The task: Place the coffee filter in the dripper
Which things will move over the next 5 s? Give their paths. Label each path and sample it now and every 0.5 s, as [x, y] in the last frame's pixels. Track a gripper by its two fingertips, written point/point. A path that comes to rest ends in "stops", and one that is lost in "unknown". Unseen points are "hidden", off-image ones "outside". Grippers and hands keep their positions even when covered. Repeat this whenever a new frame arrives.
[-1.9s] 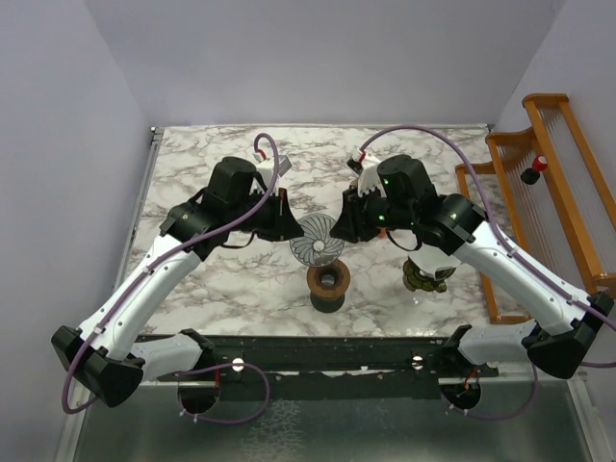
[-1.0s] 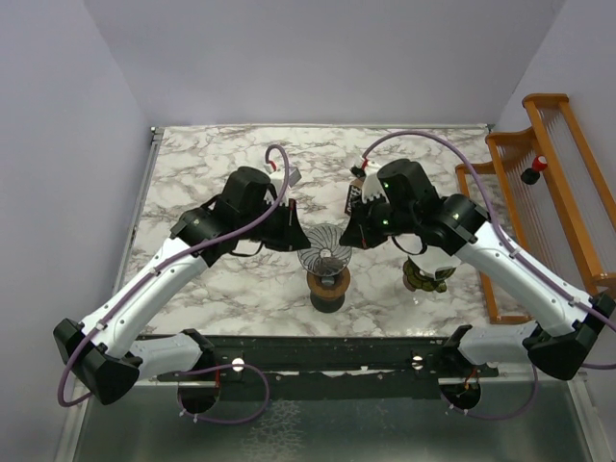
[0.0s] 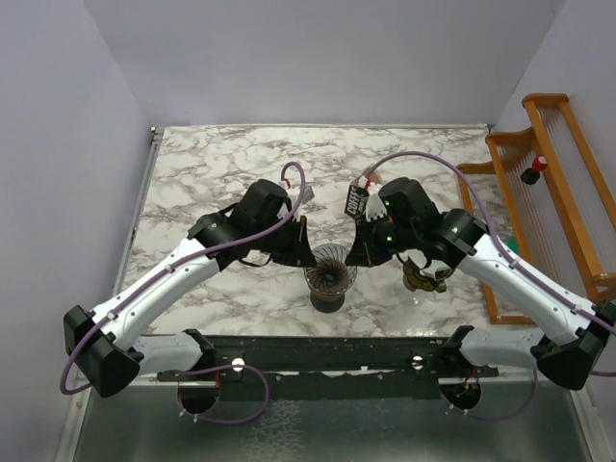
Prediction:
robot's left gripper: [316, 263]/[316, 263] [315, 267]/[315, 267] [315, 267]/[315, 267] [316, 265]/[316, 265] [317, 264]/[317, 264] [316, 268]/[320, 269] [312, 266]/[317, 268] [308, 258]/[321, 263] [303, 237]/[322, 245] [290, 212]/[312, 221] [276, 210]/[301, 220]
robot's right gripper: [348, 262]/[349, 262] [347, 266]/[347, 266] [347, 265]/[347, 265] [347, 264]/[347, 264] [347, 263]/[347, 263] [342, 261]/[344, 260] [340, 263]/[347, 260] [335, 253]/[348, 248] [348, 210]/[365, 202] [367, 196]/[385, 186] [389, 197]/[406, 190]

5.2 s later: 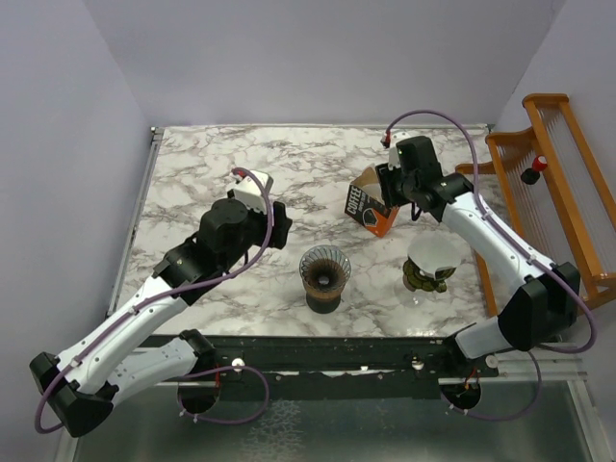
robot's right gripper: [385, 196]/[399, 190] [383, 197]/[394, 193] [387, 196]/[389, 195] [387, 194]/[387, 194] [387, 191]/[389, 190] [387, 192]/[390, 192] stops

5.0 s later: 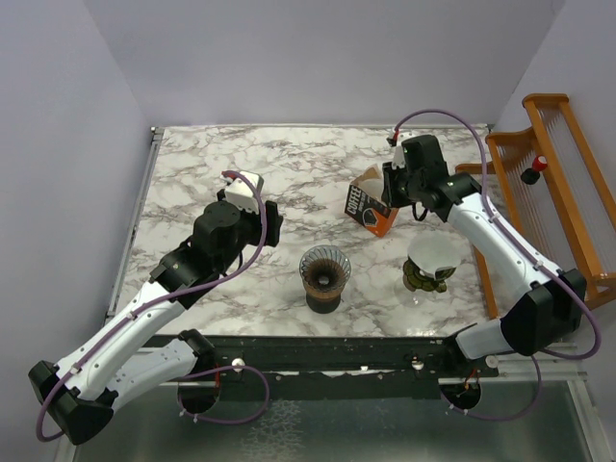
white paper coffee filter: [375, 193] [375, 193] [375, 193] [375, 193] [375, 193] [375, 193] [375, 188] [369, 172] [363, 157] [347, 157] [329, 169]
robot's left gripper: [254, 208]/[281, 216] [254, 208]/[281, 216] [253, 209]/[281, 217] [253, 209]/[281, 216] [253, 209]/[281, 216] [253, 209]/[281, 216] [253, 208]/[280, 216] [253, 208]/[280, 216] [260, 206]/[289, 215] [293, 201]/[320, 213] [314, 199]/[328, 217]
robot's right gripper: [384, 197]/[390, 196] [391, 189]/[402, 187] [387, 190]/[398, 188] [382, 190]/[392, 187] [381, 193]/[387, 192] [385, 195]/[385, 195] [387, 184]/[387, 184] [390, 168]/[390, 168] [380, 162]/[380, 162] [373, 166]/[373, 166] [364, 176]/[364, 176]

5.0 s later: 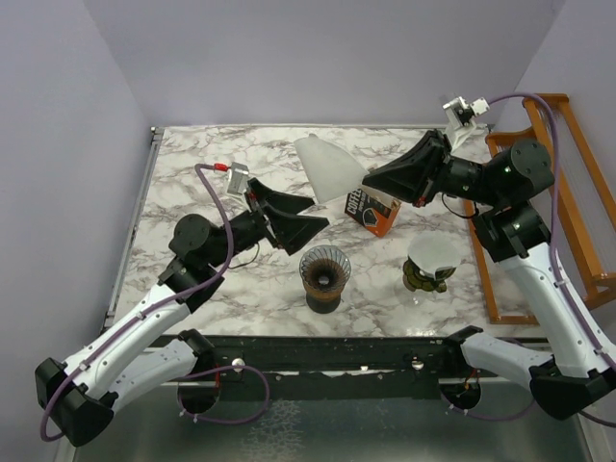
white paper coffee filter: [329, 169] [322, 183] [316, 184] [308, 185] [314, 184] [316, 185] [303, 191] [294, 197] stops
robot's left gripper: [313, 199]/[327, 217] [314, 189]/[317, 215] [315, 191]/[311, 216] [316, 200]/[313, 211] [321, 206]/[321, 206] [324, 207]/[324, 207] [305, 204]/[305, 204] [292, 202]/[292, 202] [291, 192]/[291, 192] [285, 192]/[285, 192] [282, 190]/[282, 190]
robot's right gripper: [364, 176]/[364, 176] [356, 192]/[356, 192] [356, 191]/[356, 191] [353, 186]/[353, 186] [356, 187]/[356, 187] [363, 199]/[362, 182] [368, 189]/[377, 168] [349, 195]/[359, 184] [332, 202]/[337, 199] [318, 206]/[320, 208] [315, 208]/[316, 211]

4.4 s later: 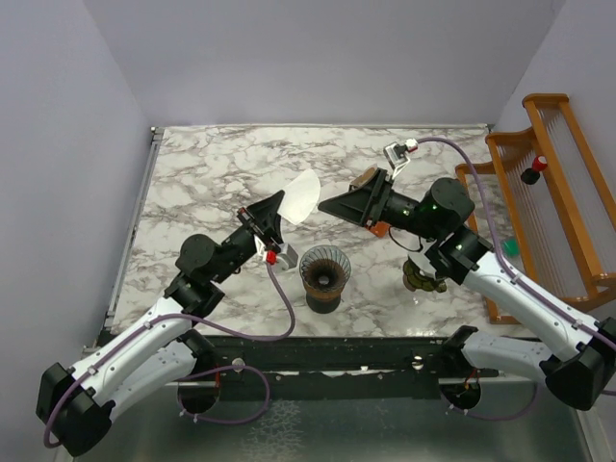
robot's right gripper: [320, 203]/[323, 205] [316, 208]/[317, 211] [308, 211]/[309, 214] [308, 206]/[308, 208] [308, 204]/[308, 206] [308, 204]/[308, 206] [308, 209]/[309, 210] stops

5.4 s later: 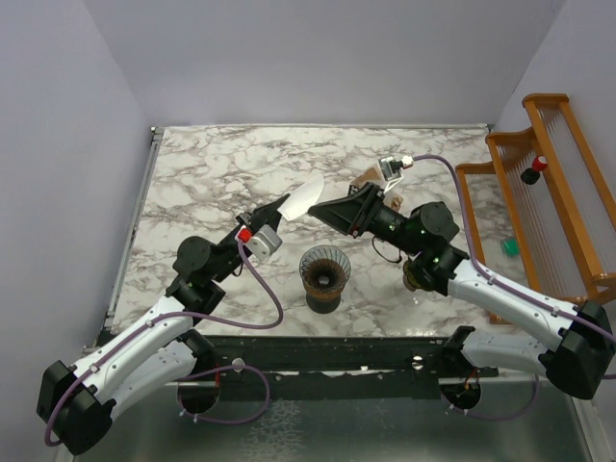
robot's left gripper: [291, 194]/[291, 194] [293, 195]/[293, 195] [295, 197]/[295, 197] [298, 198]/[298, 198] [300, 200]/[300, 200] [302, 202]/[302, 202] [303, 204]/[303, 204] [304, 205]/[304, 205] [303, 205]/[303, 205] [299, 200]/[299, 200] [289, 192]/[289, 192]
robot's right gripper: [310, 208]/[311, 206] [306, 207]/[310, 204] [304, 204]/[308, 200] [307, 202]/[310, 197] [309, 201]/[311, 195] [312, 199]/[313, 195] [313, 198]/[313, 196] [314, 197]/[314, 197] [316, 202]/[316, 202] [323, 204]/[323, 201] [316, 208]/[317, 205]

